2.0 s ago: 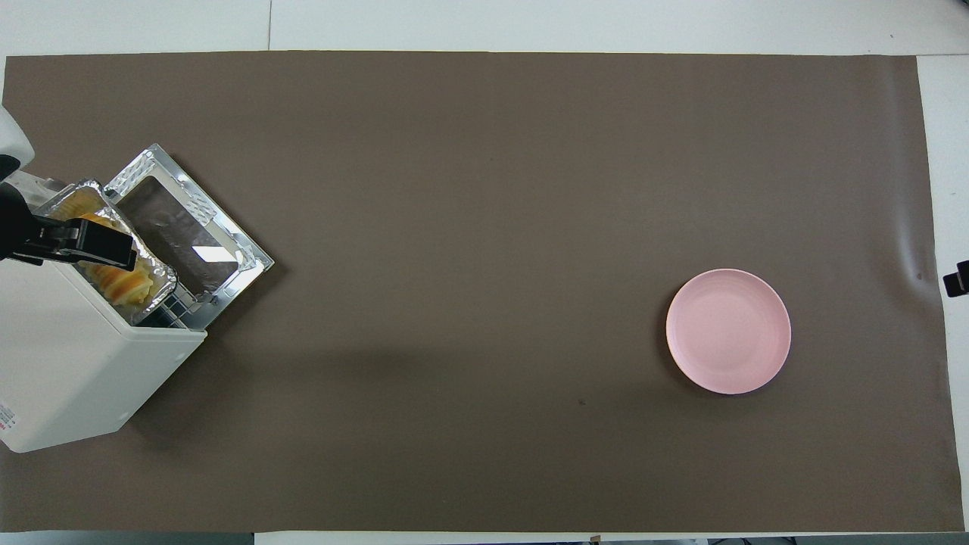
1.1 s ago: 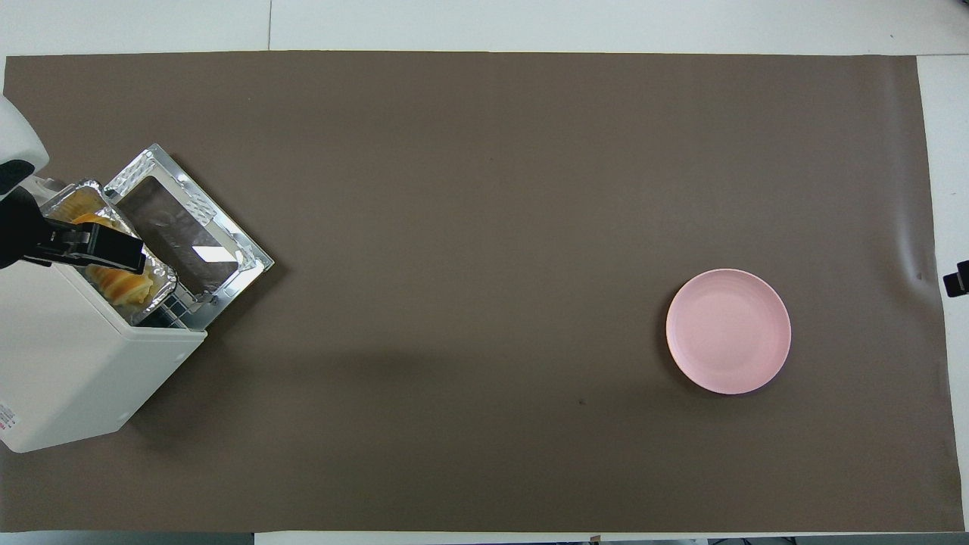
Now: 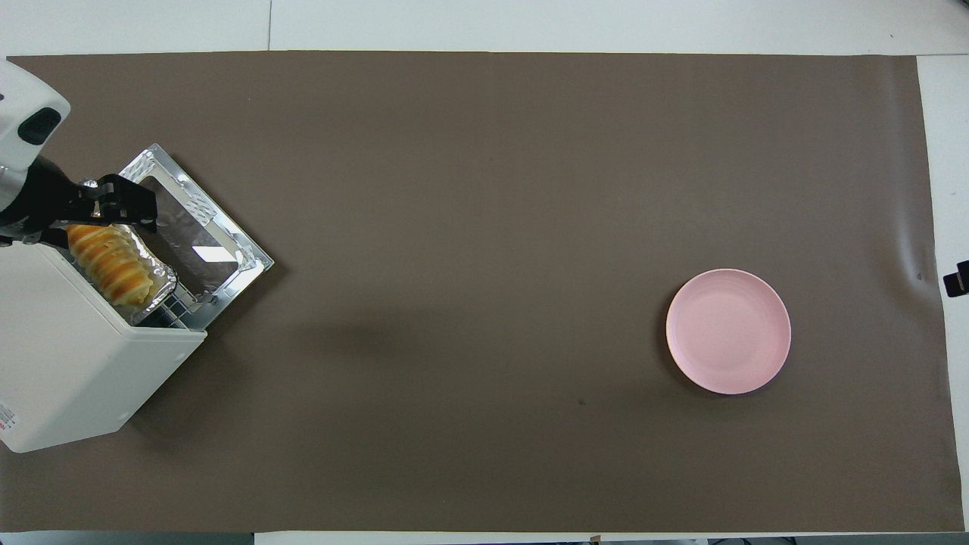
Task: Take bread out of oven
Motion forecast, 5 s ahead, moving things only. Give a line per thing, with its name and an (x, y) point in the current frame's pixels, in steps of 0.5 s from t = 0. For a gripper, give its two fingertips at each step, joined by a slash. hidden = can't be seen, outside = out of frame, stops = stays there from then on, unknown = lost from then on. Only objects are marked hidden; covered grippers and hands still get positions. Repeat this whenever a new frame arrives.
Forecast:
foil tray: (106, 253) (106, 253) (106, 253) (104, 254) (104, 254) (106, 254) (118, 249) (207, 218) (368, 232) (490, 259) (495, 257)
golden bread loaf: (107, 259) (107, 259) (107, 260) (106, 262) (106, 262) (108, 261) (120, 254) (211, 218) (372, 231) (492, 255) (497, 254)
robot's left gripper: (163, 206)/(85, 226) (161, 170)/(98, 195) (175, 185)/(118, 211) (158, 177)/(93, 204) (166, 194)/(104, 218) (160, 202)/(106, 227) (155, 217)/(146, 221) (217, 175)/(215, 175) (453, 228)/(452, 228) (536, 247)/(535, 247) (535, 243)/(531, 243)

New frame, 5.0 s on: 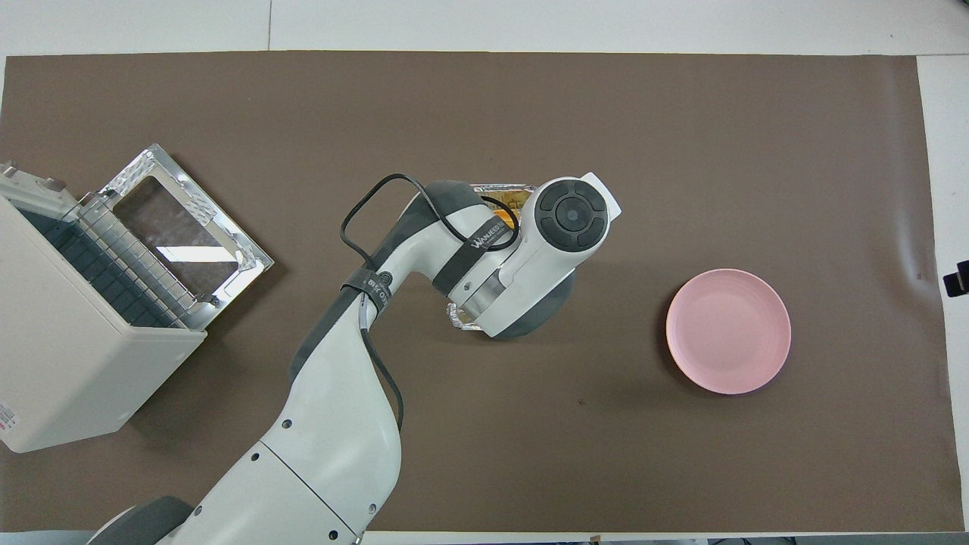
foil tray: (495, 257) (495, 257) (495, 257) (495, 257) (495, 257) (495, 257) (495, 257) (495, 257) (495, 257) (497, 257) (540, 237)
golden bread loaf: (497, 254) (497, 254) (497, 254) (497, 254) (497, 254) (497, 254) (497, 254) (497, 254) (497, 254) (498, 254) (542, 236)
robot's left gripper: (535, 244)/(531, 243) (502, 190)/(458, 191) (277, 131)/(204, 140) (143, 192)/(58, 196) (149, 266)/(60, 266) (152, 274)/(65, 274) stops
robot's right gripper: outside/(955, 287) outside/(955, 287) outside/(954, 287) outside/(942, 287) (834, 268)/(754, 275) (676, 257)/(609, 257) (581, 244)/(523, 244) (570, 233)/(516, 235) (561, 232)/(516, 237) (536, 236)/(532, 237) (547, 237)/(546, 237)

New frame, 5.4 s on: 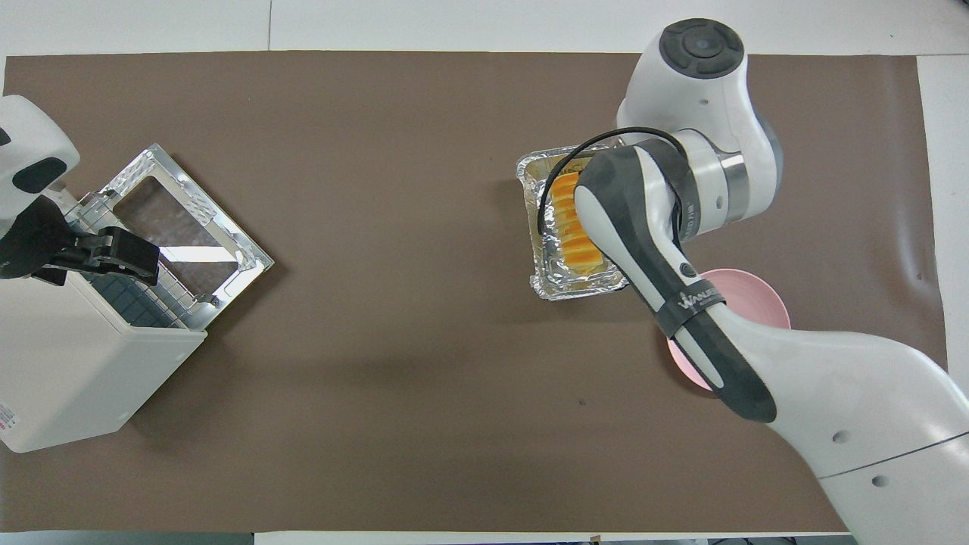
foil tray: (574, 221) (680, 189) (692, 183) stops
golden bread loaf: (577, 221) (679, 190) (687, 183) (689, 183) (690, 183) (690, 183) (690, 183) (692, 183) (702, 189) (729, 210) (741, 262)
robot's right gripper: (622, 196)/(622, 196) (713, 168)/(712, 168) (724, 163)/(723, 163) (734, 156)/(711, 159) (733, 154)/(679, 165) (716, 158)/(664, 171) (708, 163)/(661, 174) (688, 169)/(678, 171) (696, 175)/(692, 176) (728, 190)/(723, 191) (745, 255)/(741, 256)

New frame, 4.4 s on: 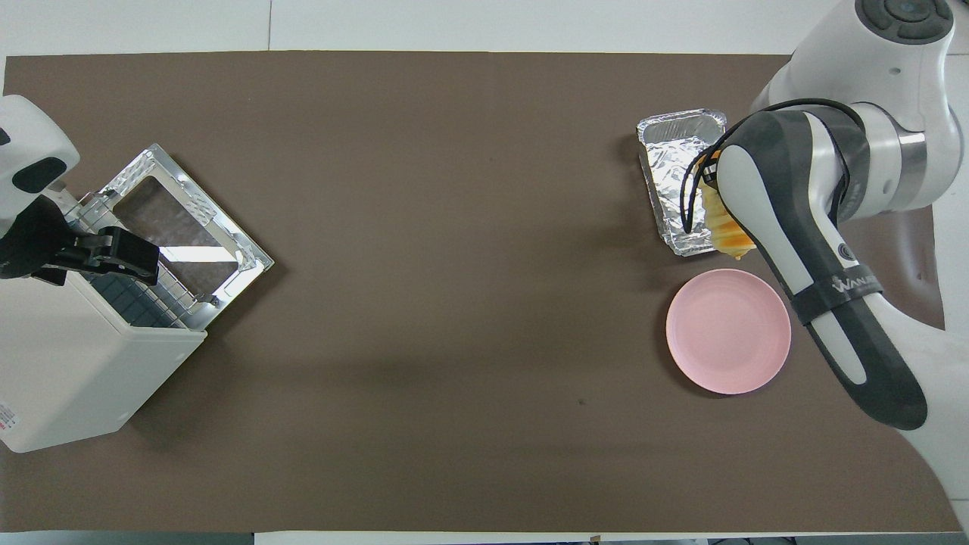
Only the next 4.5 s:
golden bread loaf: (727, 203) (739, 254) (732, 323) (726, 336) (717, 342) stops
robot's right gripper: (723, 185)/(719, 186) (745, 245)/(740, 246) (730, 311)/(726, 313) (724, 330)/(720, 331) (734, 328)/(711, 333) (767, 308)/(710, 321) (811, 270)/(748, 282) (865, 265)/(794, 278) (943, 290)/(862, 302) (963, 278)/(880, 288)

